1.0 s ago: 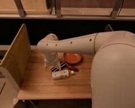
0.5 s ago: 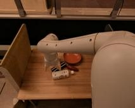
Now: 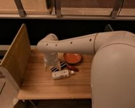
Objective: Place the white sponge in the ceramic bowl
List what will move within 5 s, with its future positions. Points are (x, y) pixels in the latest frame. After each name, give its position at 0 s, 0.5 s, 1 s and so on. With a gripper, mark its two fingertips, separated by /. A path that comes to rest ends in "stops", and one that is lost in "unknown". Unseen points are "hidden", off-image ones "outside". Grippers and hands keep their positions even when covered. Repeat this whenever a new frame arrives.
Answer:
robot's right gripper: (47, 71)/(60, 70) (47, 71)/(60, 70) (47, 71)/(60, 70) (50, 66)/(63, 64) (53, 54)/(65, 48) (54, 52)/(65, 45) (55, 53)/(64, 47) (51, 54)/(59, 48) (51, 54)/(59, 48) (51, 54)/(58, 48) (49, 54)/(56, 49)

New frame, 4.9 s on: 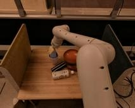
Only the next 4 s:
pale blue-white sponge: (53, 54) (53, 54) (50, 56) (51, 54) (52, 51) (56, 46) (66, 47) (75, 48) (74, 48)
clear plastic cup: (54, 58) (54, 58) (51, 59) (52, 59) (53, 59) stops
robot's right gripper: (49, 54)/(56, 49) (48, 55)/(54, 50) (50, 53)/(52, 51) (52, 52)/(53, 51) (53, 48)/(53, 47) (56, 43)/(57, 42) (67, 43)/(68, 43) (75, 45)/(76, 45) (72, 47)/(78, 43)

